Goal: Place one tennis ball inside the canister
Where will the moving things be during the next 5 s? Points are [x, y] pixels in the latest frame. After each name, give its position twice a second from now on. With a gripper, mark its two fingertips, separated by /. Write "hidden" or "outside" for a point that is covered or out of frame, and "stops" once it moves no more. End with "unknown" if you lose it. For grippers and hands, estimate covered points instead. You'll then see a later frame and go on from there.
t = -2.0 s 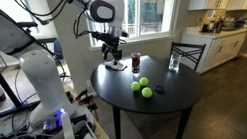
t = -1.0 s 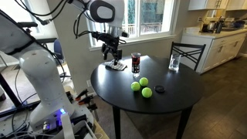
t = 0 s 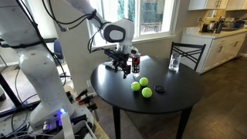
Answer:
gripper: [124, 78]/[116, 73] [130, 85]/[123, 80] [137, 91]/[130, 85] [140, 85]/[133, 81] [138, 84]/[131, 80] [138, 88]/[131, 83] [139, 88]/[132, 84] [140, 90]/[132, 85] [141, 89]/[133, 84] [142, 89]/[134, 84] [140, 89]/[135, 86]

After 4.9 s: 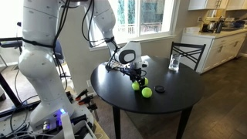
yellow-green tennis ball: [136, 86] [137, 85] [134, 74] [137, 62] [139, 54] [139, 47] [138, 46] [139, 46] [140, 46] [138, 46] [137, 47]
gripper: [141, 89]/[134, 86] [140, 89]/[135, 86] [137, 77]/[132, 74] [142, 64]/[136, 62] [143, 56]/[137, 56] [144, 46]/[137, 48] [143, 46]/[137, 47] [143, 46]/[137, 47] [145, 46]/[138, 47] [143, 46]/[137, 46] [141, 47]/[135, 47]

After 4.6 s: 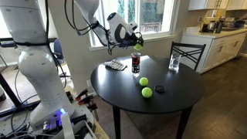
yellow-green tennis ball: [138, 46] [137, 47] [136, 48] [136, 48] [135, 48] [135, 48] [135, 49] [135, 57] [133, 71] [131, 73] [130, 75]
clear canister with black and red label: [136, 64] [136, 64] [136, 64] [136, 64] [136, 64] [136, 64] [136, 64] [135, 65] [134, 65] [132, 66] [130, 67]
gripper: [142, 46]/[136, 46] [141, 48]/[135, 48] [140, 49]/[134, 49] [140, 48]/[134, 48] [139, 48]/[133, 48] [142, 49]/[137, 48] [141, 49]/[135, 49] [139, 51]/[133, 51] stops

